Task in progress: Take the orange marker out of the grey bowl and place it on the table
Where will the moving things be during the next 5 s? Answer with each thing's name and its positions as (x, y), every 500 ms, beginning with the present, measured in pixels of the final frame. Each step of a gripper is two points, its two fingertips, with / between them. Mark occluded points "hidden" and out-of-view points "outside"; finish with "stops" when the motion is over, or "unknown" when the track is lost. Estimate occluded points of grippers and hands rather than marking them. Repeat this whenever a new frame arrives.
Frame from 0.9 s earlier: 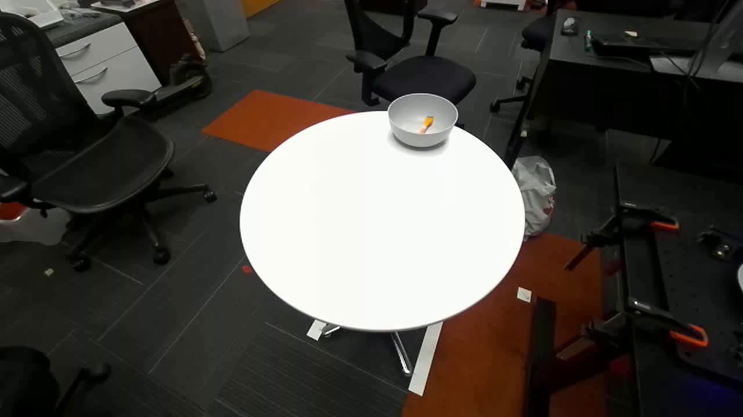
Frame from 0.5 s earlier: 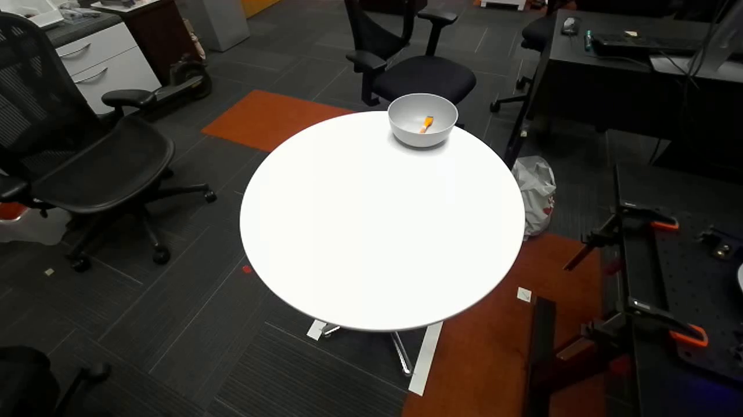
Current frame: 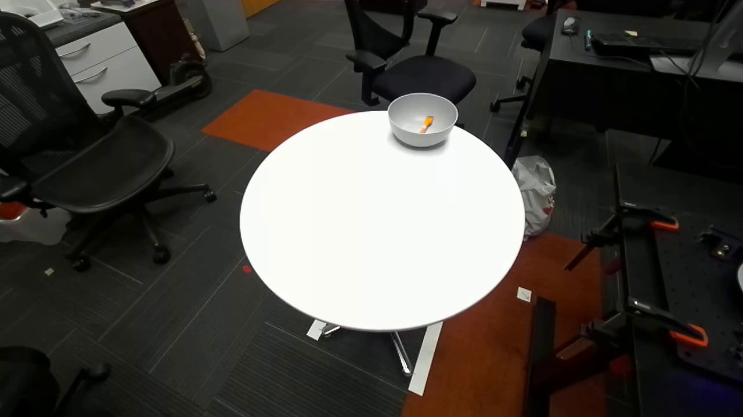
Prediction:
gripper: outside outside outside (500, 19)/(449, 18) (473, 43)/(428, 42) (447, 68)/(406, 66) (441, 99)/(403, 97) (445, 111)/(408, 109) (445, 110)/(408, 107) (446, 111)/(410, 109) (448, 117)/(413, 113)

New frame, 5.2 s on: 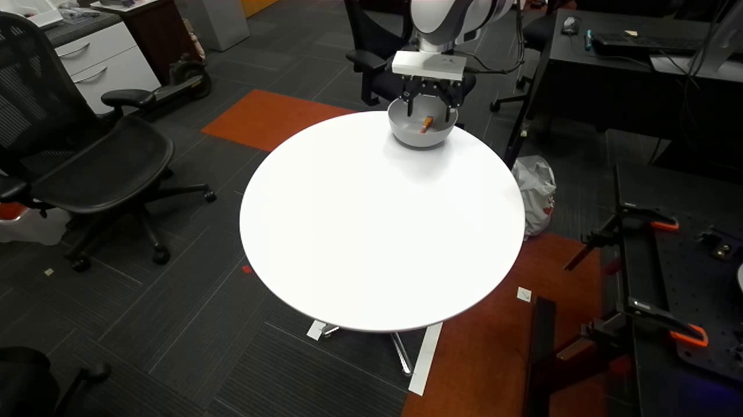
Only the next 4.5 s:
orange marker: (424, 129) (424, 129) (424, 129) (422, 128) (417, 125) (418, 113) (421, 85) (410, 87) (399, 133) (395, 178)
gripper: (446, 119)/(412, 114) (444, 123)/(411, 117) (440, 126)/(408, 120) (429, 128)/(413, 125) (422, 126)/(418, 125) (424, 109)/(420, 108) (430, 76)/(425, 75) (409, 78)/(404, 77) (398, 127)/(393, 127) (392, 166)/(387, 167)

